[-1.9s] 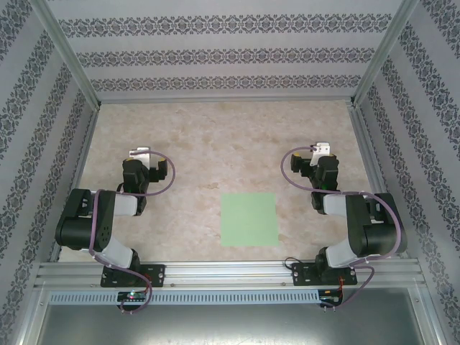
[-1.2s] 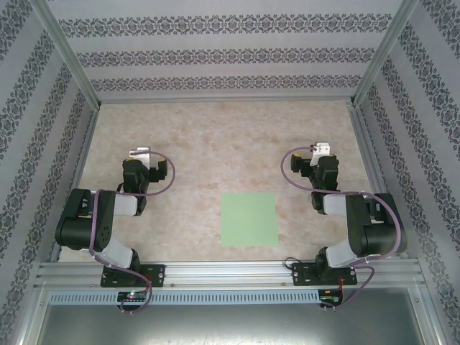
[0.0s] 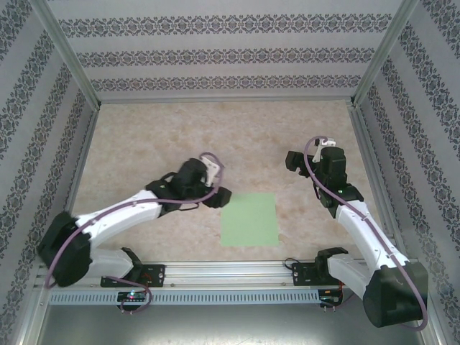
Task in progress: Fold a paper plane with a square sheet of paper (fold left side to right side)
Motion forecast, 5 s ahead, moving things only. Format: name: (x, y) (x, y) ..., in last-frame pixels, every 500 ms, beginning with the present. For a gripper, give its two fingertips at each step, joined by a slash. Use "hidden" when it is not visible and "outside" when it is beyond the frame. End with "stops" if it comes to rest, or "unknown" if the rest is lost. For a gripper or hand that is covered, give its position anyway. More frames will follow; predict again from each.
green paper sheet: (249, 218) (249, 218) (248, 216) (243, 202) (241, 193) (241, 193) (240, 193) (239, 193) (237, 193) (237, 188) (250, 163)
robot's left gripper: (213, 185)/(229, 194) (243, 205)/(254, 214) (240, 205)/(249, 214) (234, 184)/(242, 192) (232, 177)/(242, 186) (215, 195)/(224, 196) (221, 201)/(227, 201) (220, 205)/(224, 205) (220, 204)/(224, 203) (215, 191)/(222, 190) (200, 160)/(213, 158)
robot's right gripper: (292, 154)/(316, 158) (294, 154)/(318, 160) (296, 154)/(320, 160) (296, 155)/(321, 161) (285, 163)/(308, 168) (252, 166)/(272, 166) (243, 173)/(263, 173) (239, 178)/(258, 177) (240, 188)/(252, 186) (240, 185)/(245, 185) (251, 161)/(254, 160)

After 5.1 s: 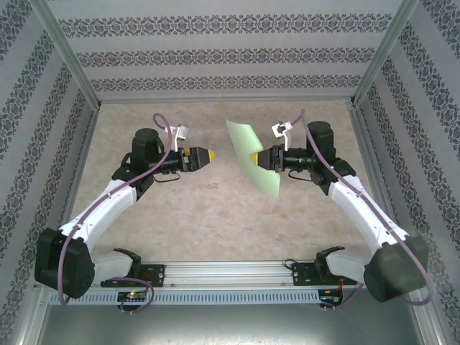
green paper sheet: (253, 157) (241, 157) (241, 157) (241, 159) (233, 170) (229, 175) (231, 173) (236, 172) (237, 170) stops
robot's left gripper: (203, 155)/(214, 155) (215, 146)/(219, 155) (219, 151)/(219, 151) (219, 153)/(219, 153) (212, 167)/(213, 167) (211, 169)/(212, 168) (212, 167)/(213, 167) (218, 163)/(226, 158) (230, 163)/(237, 158) stops
robot's right gripper: (251, 157)/(253, 156) (250, 155)/(251, 152) (252, 154)/(255, 150) (260, 154)/(276, 149) (265, 163)/(280, 163) (254, 172)/(256, 173) (250, 175)/(252, 175) (251, 176)/(252, 177) (247, 174)/(251, 175) (244, 160)/(250, 165) (238, 164)/(240, 165)

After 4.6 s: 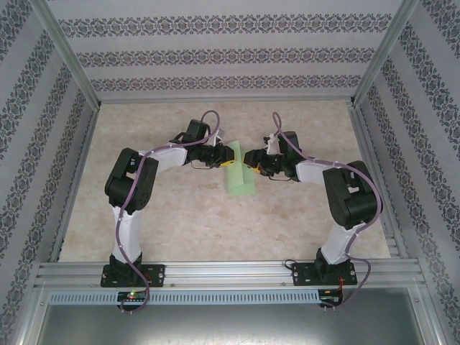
robot's left gripper: (233, 161)/(236, 159) (233, 161)/(237, 159) (224, 161)/(232, 158) (227, 171)/(235, 168) stops
robot's right gripper: (242, 161)/(248, 166) (238, 164)/(239, 165) (245, 171)/(246, 171) (247, 171)/(248, 172) (261, 159)/(269, 162) (268, 160)/(277, 163) (269, 161)/(277, 164) (269, 161)/(277, 165) (268, 162)/(277, 165) (267, 162)/(276, 165) (265, 164)/(274, 168)

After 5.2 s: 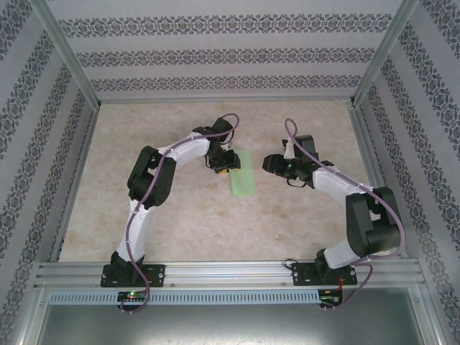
robot's left gripper: (228, 172)/(237, 171) (228, 172)/(237, 170) (228, 172)/(236, 171) (228, 172)/(238, 171) (228, 172)/(238, 171) (228, 173)/(238, 171) (228, 172)/(239, 170) (232, 164)/(239, 163) (240, 172)/(244, 171) (234, 174)/(238, 173) (229, 169)/(233, 169)
robot's right gripper: (264, 164)/(273, 168) (255, 168)/(261, 171) (261, 163)/(267, 166) (262, 163)/(269, 166) (256, 169)/(258, 169) (250, 175)/(251, 175) stops

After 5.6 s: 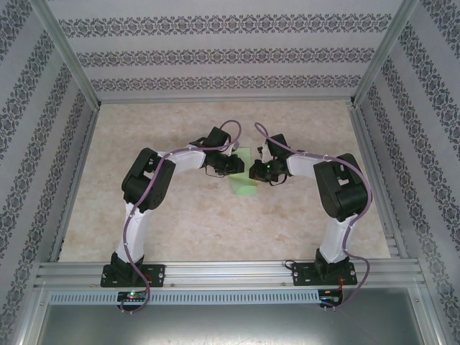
robot's left gripper: (239, 172)/(243, 171) (240, 173)/(244, 172) (240, 173)/(244, 172) (241, 174)/(246, 173) (240, 182)/(244, 182) (237, 190)/(240, 190) (238, 199)/(241, 199) (235, 189)/(238, 189) (239, 176)/(242, 175) stops
robot's right gripper: (251, 177)/(252, 177) (254, 161)/(255, 162) (245, 162)/(246, 162) (248, 163)/(249, 163) (248, 163)/(249, 163) (248, 163)/(249, 164) (248, 163)/(249, 164) (248, 163)/(250, 164) (248, 163)/(250, 164) (248, 157)/(252, 159) (252, 184)/(255, 185)

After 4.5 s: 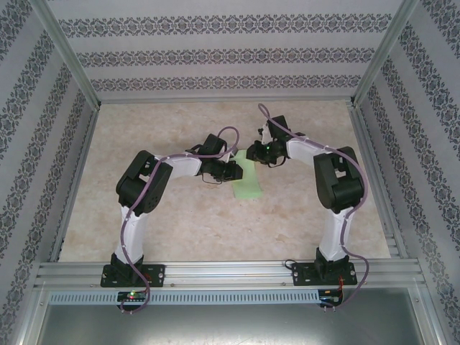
robot's left gripper: (240, 178)/(243, 178) (240, 178)/(243, 178) (239, 177)/(243, 177) (236, 170)/(240, 170) (234, 165)/(238, 164) (232, 153)/(236, 152) (223, 152)/(228, 150) (235, 168)/(239, 167) (237, 170)/(241, 169) stops
robot's right gripper: (248, 157)/(252, 159) (252, 183)/(255, 184) (254, 191)/(257, 191) (254, 191)/(257, 191) (255, 191)/(257, 192) (255, 191)/(257, 192) (254, 191)/(257, 192) (253, 190)/(256, 191) (249, 163)/(252, 164) stops

